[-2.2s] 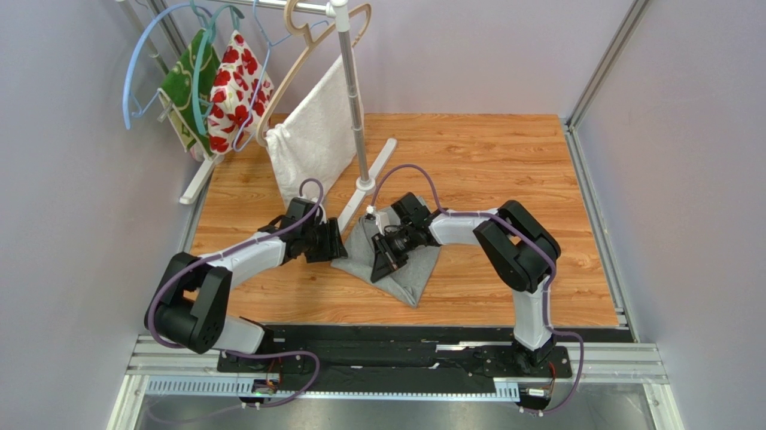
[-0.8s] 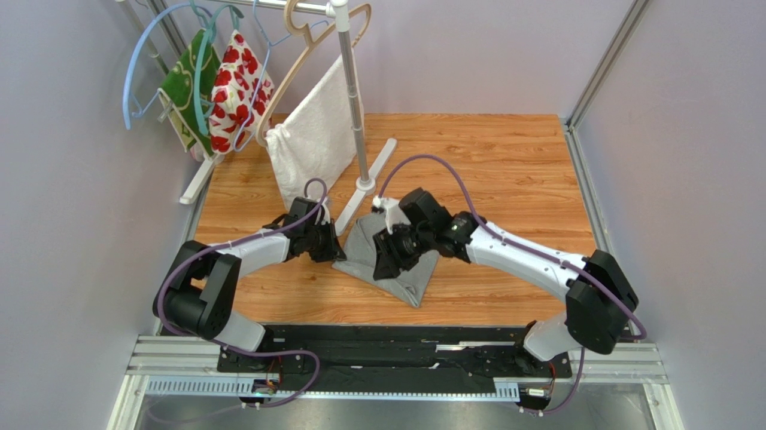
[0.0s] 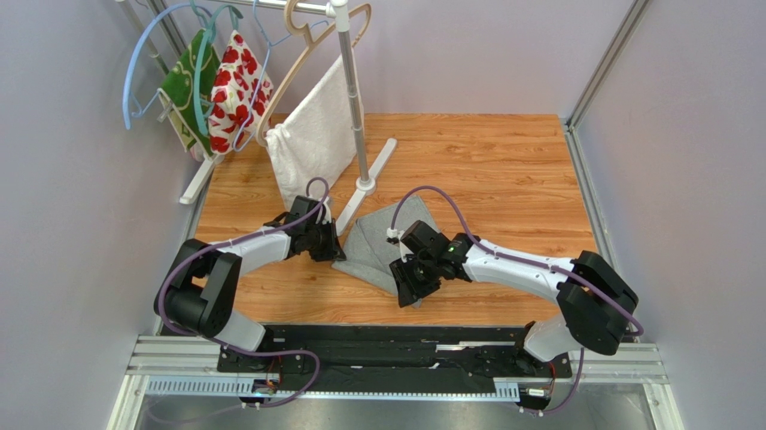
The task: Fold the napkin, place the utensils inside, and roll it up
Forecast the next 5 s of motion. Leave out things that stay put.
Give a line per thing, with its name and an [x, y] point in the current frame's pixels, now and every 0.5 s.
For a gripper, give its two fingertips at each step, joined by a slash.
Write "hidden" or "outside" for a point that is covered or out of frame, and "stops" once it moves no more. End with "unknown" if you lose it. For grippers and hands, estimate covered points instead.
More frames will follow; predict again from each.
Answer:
gray cloth napkin: [393, 253] [393, 253] [393, 253] [393, 253] [393, 256] [393, 262] stops
robot's left gripper: [344, 258]/[344, 258] [344, 258]/[344, 258] [344, 258]/[344, 258] [344, 258]/[344, 258] [344, 257]/[344, 257] [323, 245]/[340, 243] [332, 255]/[346, 256] [339, 259]/[351, 260] [346, 265]/[349, 265] stops
robot's right gripper: [401, 305]/[411, 299] [403, 303]/[414, 298] [391, 290]/[403, 281] [380, 290]/[389, 277] [380, 286]/[383, 280] [381, 302]/[382, 300] [382, 301]/[383, 300] [383, 297]/[384, 297] [383, 295]/[384, 296] [379, 285]/[387, 286] [379, 276]/[390, 267]

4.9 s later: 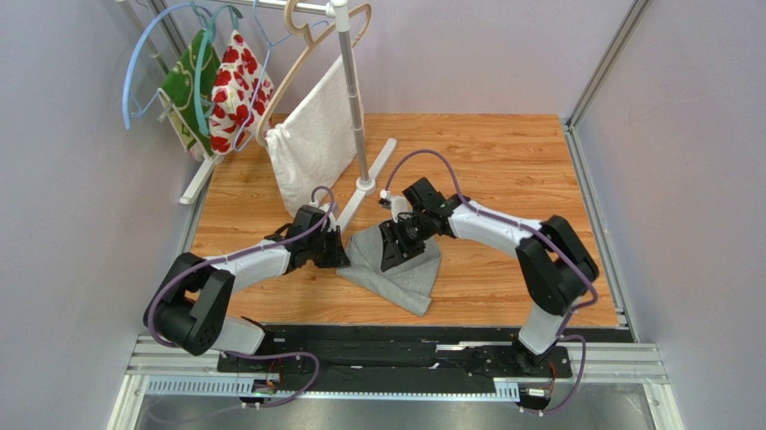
robot's left gripper: [348, 262]/[348, 262] [352, 258]/[352, 258] [352, 258]/[352, 258] [334, 251]/[352, 250] [329, 258]/[346, 257] [335, 262]/[350, 262] [346, 263]/[346, 263] [341, 265]/[341, 265] [341, 263]/[341, 263] [341, 263]/[341, 263] [334, 259]/[344, 258]
robot's right gripper: [382, 270]/[393, 265] [378, 296]/[388, 280] [376, 291]/[385, 277] [376, 283]/[378, 281] [372, 296]/[374, 294] [373, 293]/[374, 293] [372, 293]/[375, 292] [384, 265]/[394, 258] [400, 307]/[412, 292] [397, 307]/[408, 291] [395, 299]/[397, 296]

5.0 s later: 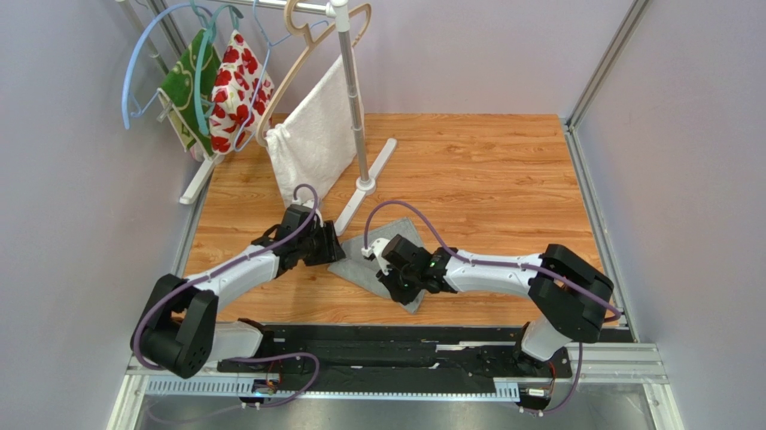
robot's right gripper: [394, 299]/[396, 297] [386, 306]/[388, 305] [388, 303]/[389, 303] [382, 276]/[392, 273] [357, 291]/[368, 276] [370, 284]/[374, 278] [369, 286]/[372, 283] [365, 287]/[367, 286] [367, 282]/[375, 279] [357, 284]/[367, 270] [368, 287]/[377, 272]

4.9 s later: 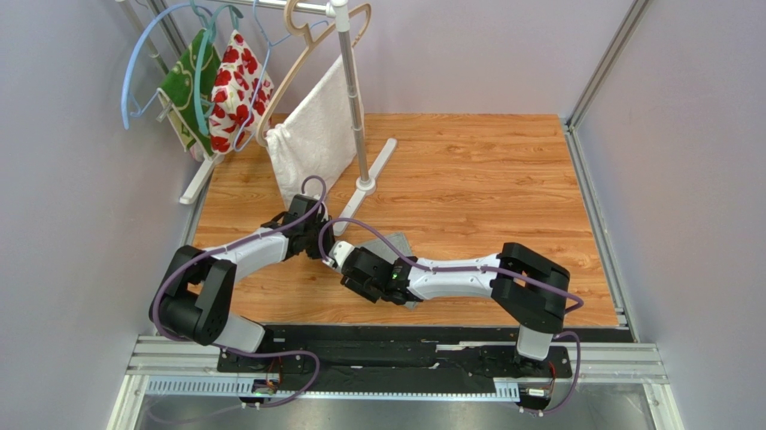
robot's left gripper: [339, 253]/[339, 253] [325, 242]/[345, 239] [317, 249]/[337, 247] [328, 252]/[345, 250] [344, 252]/[344, 252] [346, 253]/[346, 253] [345, 254]/[345, 254] [345, 254]/[345, 254] [345, 254]/[345, 254] [328, 242]/[346, 240] [328, 248]/[345, 247]

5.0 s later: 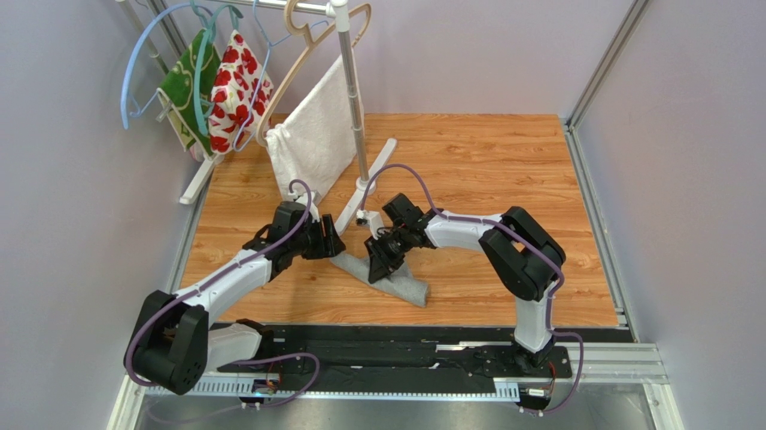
robot's left gripper: [328, 248]/[344, 246] [342, 254]/[345, 253] [347, 250]/[347, 250] [347, 249]/[347, 249] [347, 250]/[347, 250] [338, 247]/[353, 245] [329, 247]/[346, 246] [338, 252]/[352, 250] [351, 250]/[351, 250] stops
robot's right gripper: [371, 281]/[372, 279] [370, 281]/[372, 279] [371, 264]/[381, 256] [370, 283]/[380, 269] [376, 279]/[384, 264] [380, 271]/[382, 268] [377, 278]/[380, 277] [376, 276]/[378, 276] [376, 275]/[379, 275] [371, 261]/[383, 253] [372, 278]/[382, 263]

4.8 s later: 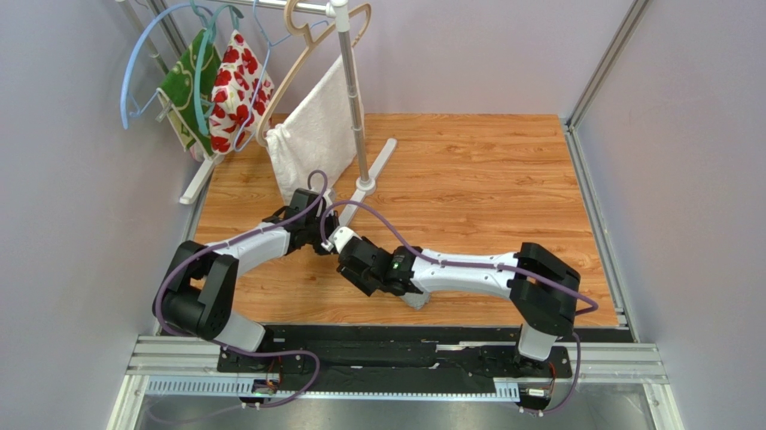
gray cloth napkin: [385, 275] [384, 273] [385, 274] [383, 279] [383, 279] [384, 278] [384, 277] [384, 277] [386, 273] [402, 263] [444, 240]
robot's left gripper: [350, 250]/[350, 250] [350, 251]/[350, 251] [339, 243]/[354, 241] [340, 251]/[352, 250] [350, 254]/[350, 254] [352, 251]/[352, 251] [352, 251]/[352, 251] [352, 251]/[352, 251] [344, 249]/[356, 247] [327, 234]/[348, 231] [307, 227]/[330, 230]
robot's right gripper: [365, 278]/[376, 264] [378, 279]/[385, 268] [377, 277]/[381, 274] [374, 282]/[377, 280] [371, 279]/[379, 275] [361, 260]/[373, 248] [370, 281]/[380, 264] [374, 284]/[382, 268] [375, 277]/[383, 265] [396, 260]/[403, 257] [443, 229]/[455, 230]

